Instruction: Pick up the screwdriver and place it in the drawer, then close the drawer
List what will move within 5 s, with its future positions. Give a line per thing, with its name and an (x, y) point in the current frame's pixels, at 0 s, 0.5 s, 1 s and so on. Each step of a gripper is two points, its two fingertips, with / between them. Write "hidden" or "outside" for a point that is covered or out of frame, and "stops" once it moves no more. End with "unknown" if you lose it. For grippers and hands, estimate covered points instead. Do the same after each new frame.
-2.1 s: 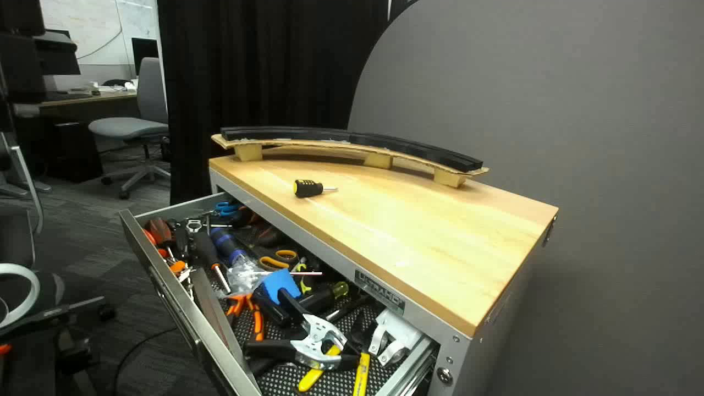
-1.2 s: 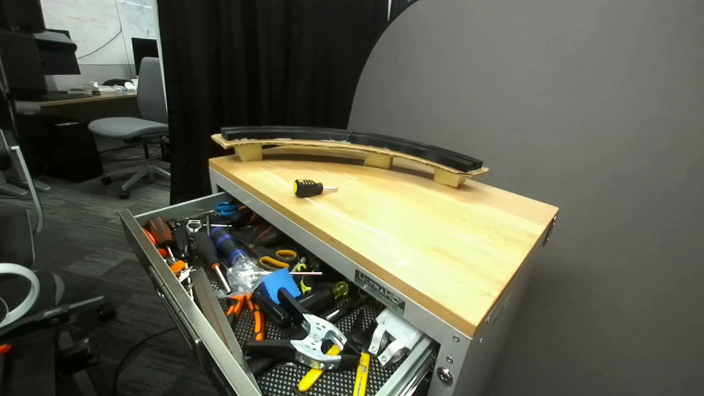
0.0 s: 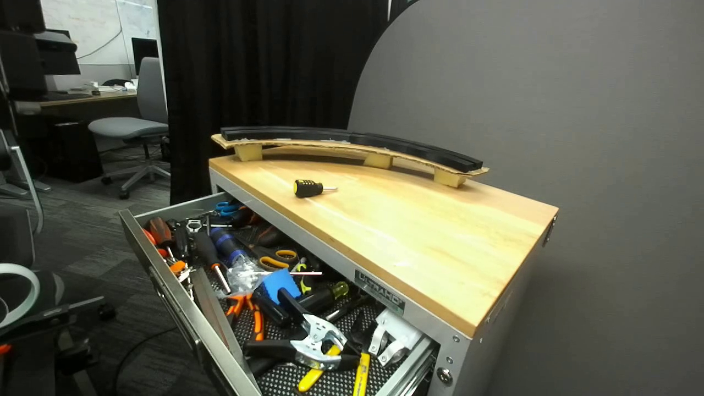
gripper: (30, 137)/(12, 130) (30, 137)/(12, 130) (30, 137)/(12, 130) (30, 137)/(12, 130) (30, 137)/(12, 130) (30, 137)/(12, 130) (30, 137)/(12, 130) (30, 137)/(12, 130) (30, 137)/(12, 130) (41, 140)/(25, 132) (153, 146)/(136, 140)

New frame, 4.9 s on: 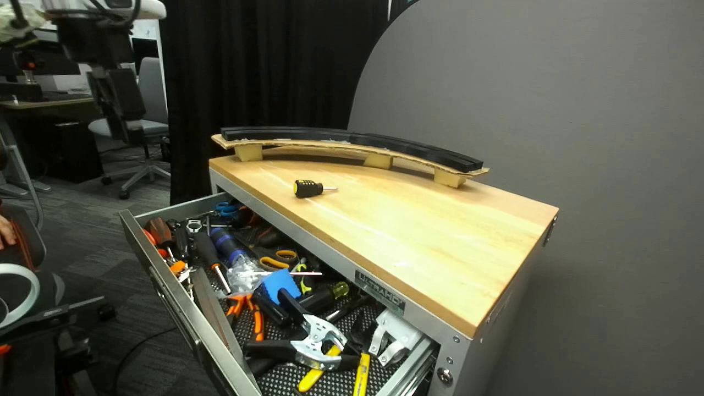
stubby black and yellow screwdriver: (312, 188) (312, 188) (312, 188) (312, 188) (312, 189) (296, 192) (253, 201) (220, 224) (214, 257) (213, 270) (215, 269)
gripper: (136, 147)/(120, 140) (234, 151)/(215, 146) (288, 171)/(268, 165) (310, 180)/(289, 177) (319, 191)/(308, 189) (308, 193)/(301, 190) (251, 208)/(245, 203) (210, 214)/(202, 207) (160, 245)/(146, 229) (116, 279)/(114, 270) (142, 279)/(142, 279)

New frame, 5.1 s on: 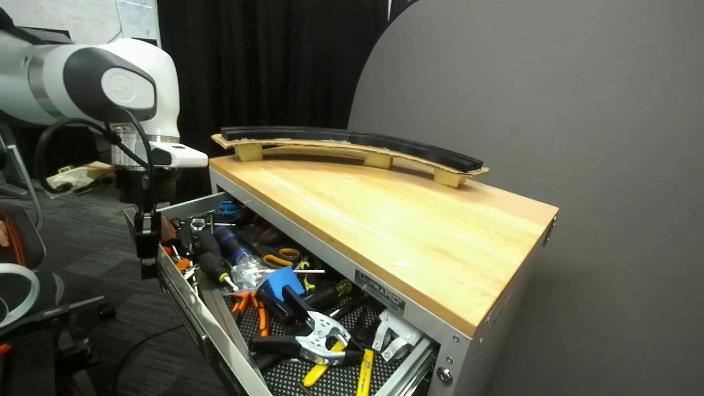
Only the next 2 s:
stubby black and yellow screwdriver: (216, 268) (252, 252) hidden hidden hidden
metal tool drawer: (277, 301) (305, 298) (320, 295) (328, 293) (330, 292)
gripper: (149, 278)/(149, 278) (193, 252)/(193, 252) (225, 229)/(225, 229) (239, 221)/(239, 221) (240, 218)/(235, 216)

